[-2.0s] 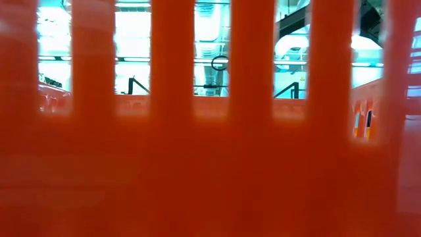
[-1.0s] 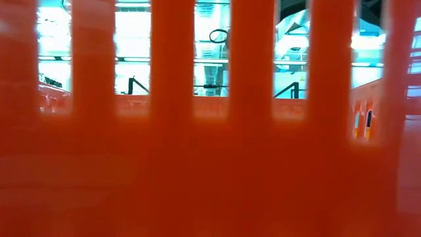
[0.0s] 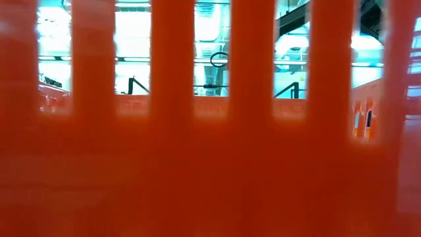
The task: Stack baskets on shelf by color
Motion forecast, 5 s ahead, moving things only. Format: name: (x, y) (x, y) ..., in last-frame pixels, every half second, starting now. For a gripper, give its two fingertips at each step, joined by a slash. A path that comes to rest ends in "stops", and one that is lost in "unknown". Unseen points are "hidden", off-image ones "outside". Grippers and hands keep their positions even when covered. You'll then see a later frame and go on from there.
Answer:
left gripper: outside outside outside outside outside outside outside outside outside (151, 55)/(172, 49) (165, 61)/(191, 57)
right gripper: (240, 120)/(253, 120) (239, 122)/(252, 122) (238, 124)/(251, 124) (237, 122)/(250, 122) (234, 114)/(247, 114) (232, 110)/(245, 110) (233, 106)/(248, 106) (234, 102)/(250, 102) outside outside outside

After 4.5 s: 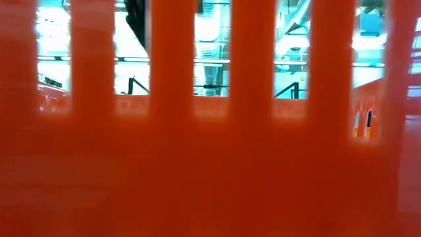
small yellow-orange basket: hidden hidden hidden hidden hidden hidden (242, 59) (230, 48) (220, 59) (213, 84) (211, 92)
left gripper: (151, 55)/(172, 49) (165, 61)/(191, 57) (179, 67)/(209, 65) (174, 77)/(203, 77) (183, 103)/(195, 102) (194, 115)/(199, 113) (204, 64)/(210, 62) (204, 43)/(209, 41) (198, 57)/(202, 55) (186, 84)/(190, 81) (184, 92)/(188, 90)

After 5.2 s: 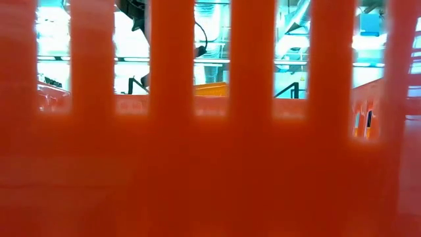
left gripper: (184, 96)/(187, 93) (184, 97)/(187, 94) (183, 101)/(187, 98) (183, 108)/(188, 105) (184, 115)/(195, 111) (179, 112)/(205, 105) (171, 96)/(204, 87) (163, 66)/(187, 56) outside outside outside
right gripper: outside outside outside outside outside outside outside outside outside (322, 58)/(352, 63) (320, 85)/(346, 90)

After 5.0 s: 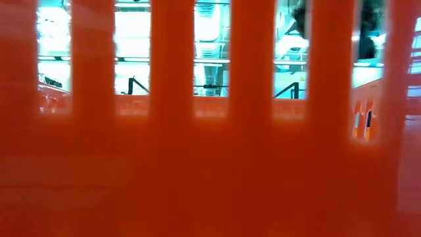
small yellow-orange basket: (360, 134) (360, 134) (360, 134) (356, 127) (332, 92) (309, 56) (246, 36) (229, 71) (226, 93) (226, 99) hidden
right gripper: (319, 84)/(346, 89) (332, 100)/(353, 104) (345, 116)/(360, 118) (353, 122)/(363, 123) (343, 87)/(351, 89) (334, 53)/(339, 55) (273, 32)/(277, 34) (247, 70)/(252, 72) (243, 95)/(248, 97) (242, 100)/(247, 102) (235, 100)/(248, 104)

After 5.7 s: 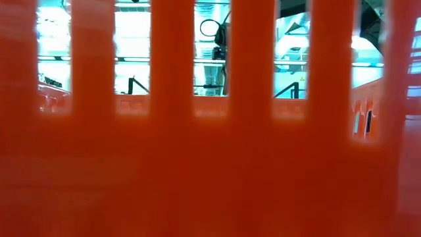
right gripper: (224, 97)/(250, 105) (220, 95)/(248, 102) (216, 91)/(246, 98) (209, 94)/(241, 102) (211, 101)/(239, 107) (221, 100)/(242, 103) (222, 103)/(236, 104) (212, 107)/(221, 107) (204, 105)/(212, 107) stops

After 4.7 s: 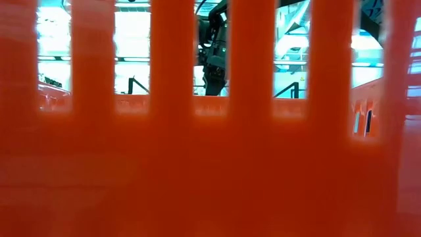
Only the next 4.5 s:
right gripper: (206, 107)/(213, 109) (204, 109)/(211, 110) (206, 112)/(213, 113) (205, 121)/(212, 122) (195, 120)/(203, 122) outside outside outside outside outside

